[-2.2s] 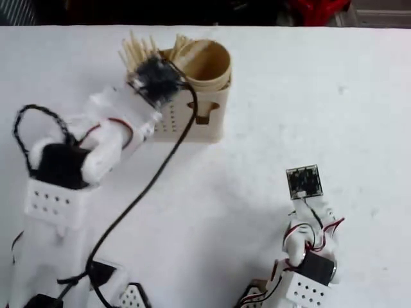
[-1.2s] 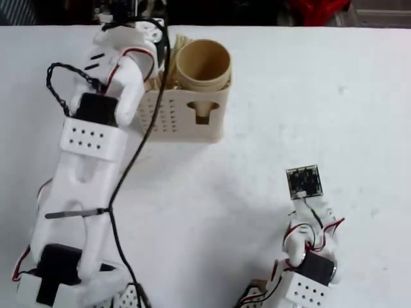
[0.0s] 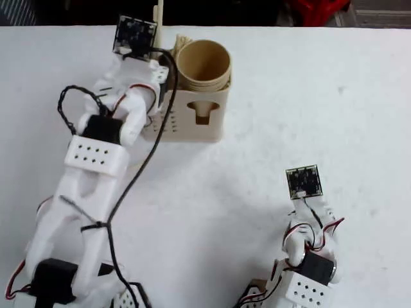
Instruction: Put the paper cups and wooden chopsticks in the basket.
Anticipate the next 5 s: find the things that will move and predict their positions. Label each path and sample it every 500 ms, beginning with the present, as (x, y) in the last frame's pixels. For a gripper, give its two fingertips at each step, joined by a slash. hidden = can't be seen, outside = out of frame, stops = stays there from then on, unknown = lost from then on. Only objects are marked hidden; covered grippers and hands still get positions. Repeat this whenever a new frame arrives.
wooden chopstick: (158, 37) (157, 46) (157, 56) (156, 65) stops
wooden chopstick: (120, 171) (120, 171) (120, 171) (120, 171) hidden hidden hidden (100, 166) hidden hidden hidden
left gripper: (152, 49)/(160, 51) (138, 87)/(148, 92) (125, 125)/(136, 133) (112, 163)/(124, 173) (106, 161)/(118, 172) (102, 161)/(113, 173) (99, 165)/(108, 177) (90, 167)/(98, 177) (83, 164)/(89, 170) (85, 160)/(90, 165) (87, 155)/(92, 160)

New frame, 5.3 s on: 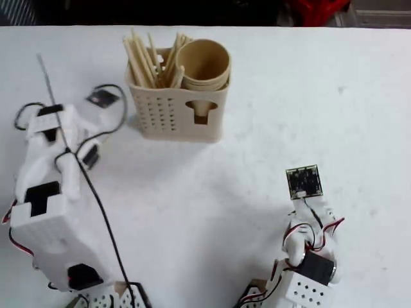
wooden chopstick: (94, 151) (116, 55) hidden hidden hidden hidden (169, 62) stops
left gripper: (88, 153)/(93, 157) (95, 84)/(101, 88) (132, 24)/(140, 26) (143, 5)/(153, 6) (144, 3)/(154, 4) (146, 8)/(170, 8) (132, 62)/(155, 64) (118, 120)/(137, 122) (112, 161)/(126, 163) (109, 193)/(119, 194) (110, 207)/(119, 207)

